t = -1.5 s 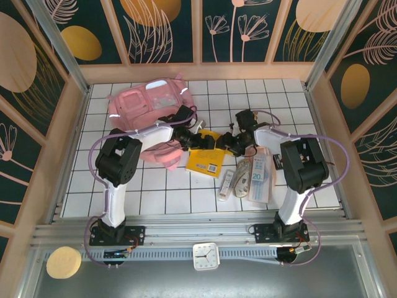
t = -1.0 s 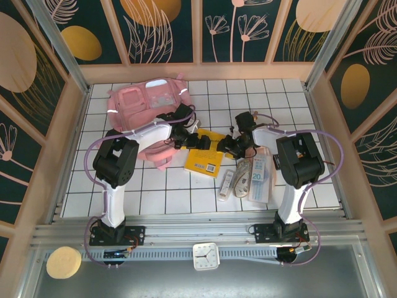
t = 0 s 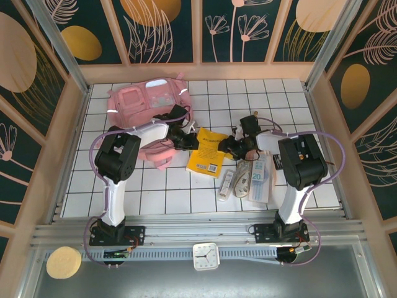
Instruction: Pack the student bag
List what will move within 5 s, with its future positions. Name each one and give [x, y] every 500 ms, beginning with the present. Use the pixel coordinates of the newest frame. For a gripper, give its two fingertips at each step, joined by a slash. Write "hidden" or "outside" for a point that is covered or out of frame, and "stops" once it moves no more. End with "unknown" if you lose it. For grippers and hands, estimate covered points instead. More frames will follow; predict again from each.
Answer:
yellow book: [208, 153] [208, 149] [208, 146] [207, 142] [207, 138] [209, 137] [214, 138] [219, 138] [223, 138] stops
robot's left gripper: [197, 150]/[198, 150] [197, 147]/[201, 147] [203, 145]/[204, 145] [206, 136]/[207, 136] [207, 132]/[207, 132] [206, 131]/[207, 131] [200, 132]/[203, 131] [163, 126]/[183, 131] [159, 130]/[176, 138] [167, 133]/[185, 143] [174, 136]/[180, 139]
robot's right gripper: [217, 151]/[223, 156] [216, 151]/[223, 155] [215, 149]/[222, 154] [214, 141]/[220, 146] [212, 139]/[218, 144] [211, 145]/[216, 151] [211, 148]/[212, 149] [223, 148]/[225, 149] stops

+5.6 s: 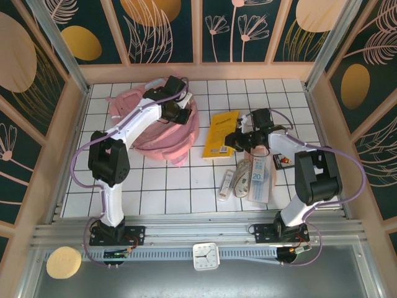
pink backpack: [156, 119] [161, 124] [162, 124] [164, 124] stops
yellow book: [221, 135] [202, 120] [193, 127] [189, 126] [183, 116] [181, 118] [180, 120] hidden hidden hidden hidden
robot's left gripper: [184, 120]/[184, 120] [185, 104]/[185, 104] [182, 99]/[182, 99] [182, 100]/[183, 100] [187, 100]/[187, 100] [188, 100]/[189, 100] [188, 100]/[188, 100] [188, 107]/[194, 106] [161, 125]/[182, 125] [143, 167]/[161, 165] [146, 162]/[162, 163]
robot's right gripper: [222, 145]/[224, 146] [206, 132]/[207, 133] [196, 139]/[197, 141] [193, 135]/[194, 137] [180, 126]/[181, 127] [170, 121]/[172, 124] [184, 129]/[193, 132] [203, 135]/[212, 139] [197, 141]/[206, 147] [198, 130]/[206, 135] [199, 135]/[208, 140]

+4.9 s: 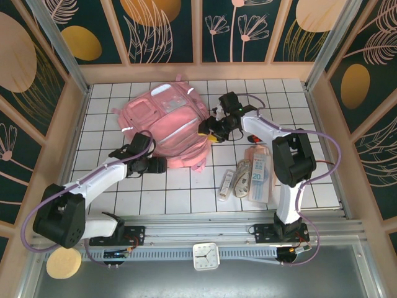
robot's left gripper: [146, 165]/[162, 166] [146, 156]/[159, 163] [146, 162]/[157, 169] [153, 163]/[156, 164] [152, 161]/[154, 162] [164, 165]/[165, 166] stops
robot's right gripper: [199, 135]/[208, 139] [202, 134]/[210, 139] [202, 135]/[211, 140] [200, 133]/[209, 138] [203, 140]/[204, 140] [198, 135]/[204, 138] [203, 136]/[211, 139] [208, 139]/[209, 139] [203, 123]/[208, 126] [213, 141]/[225, 147] [205, 138]/[214, 146]

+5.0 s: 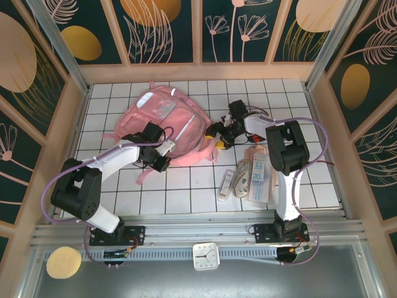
robot's left gripper: [165, 167]/[166, 167] [167, 164]/[167, 164] [180, 161]/[181, 161] [173, 140]/[192, 142] [144, 157]/[160, 146] [149, 179]/[154, 160] [156, 170]/[158, 160] [159, 157]/[159, 156] [160, 156]/[161, 156] [163, 155]/[163, 154] [163, 154]/[164, 154]
robot's right gripper: [205, 138]/[214, 146] [204, 132]/[204, 132] [204, 126]/[205, 127] [209, 128]/[217, 131] [181, 150]/[190, 150] [179, 155]/[187, 156] [169, 167]/[178, 168] [176, 171]/[185, 172] [172, 163]/[180, 166] [174, 161]/[180, 164] [176, 159]/[177, 159]

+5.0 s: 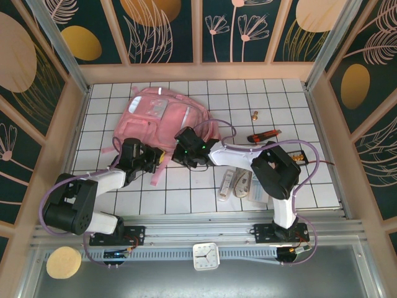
pink backpack: [164, 125] [166, 125] [162, 127] [153, 130] [146, 134] stops
robot's left gripper: [163, 154]/[164, 154] [165, 153]/[165, 153] [157, 155]/[157, 155] [148, 155]/[148, 154] [122, 161]/[129, 150] [131, 175]/[142, 159] [139, 175]/[144, 166] [143, 168]/[143, 167] [143, 164]/[143, 164] stops
robot's right gripper: [176, 159]/[177, 159] [182, 162]/[182, 162] [187, 162]/[187, 162] [193, 159]/[194, 159] [207, 161]/[208, 161] [173, 151]/[182, 152] [177, 155]/[186, 156] [154, 150]/[166, 149] [152, 163]/[163, 162] [148, 166]/[158, 164] [145, 168]/[155, 166]

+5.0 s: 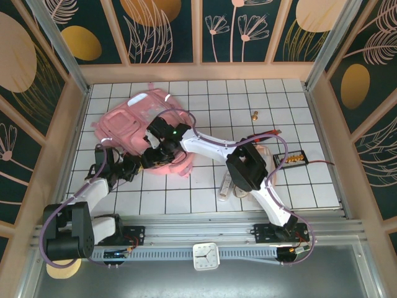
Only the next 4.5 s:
pink backpack: [146, 132] [146, 130] [146, 130] [146, 130] [146, 130] [146, 130] [146, 130] [146, 131] [148, 133] [153, 136]
robot's left gripper: [144, 162]/[144, 162] [144, 159]/[144, 159] [145, 158]/[145, 158] [145, 159]/[145, 158] [144, 159]/[145, 158] [144, 159]/[145, 158] [145, 160]/[145, 159] [142, 160]/[142, 160] [133, 164]/[142, 150] [139, 131]/[161, 132]
robot's right gripper: [145, 168]/[155, 166] [149, 165]/[150, 165] [160, 157]/[160, 157] [164, 154]/[171, 153] [157, 160]/[164, 159] [157, 161]/[160, 161] [162, 157]/[162, 157] [189, 148]/[189, 148] [194, 136]/[194, 136] [185, 134]/[185, 134]

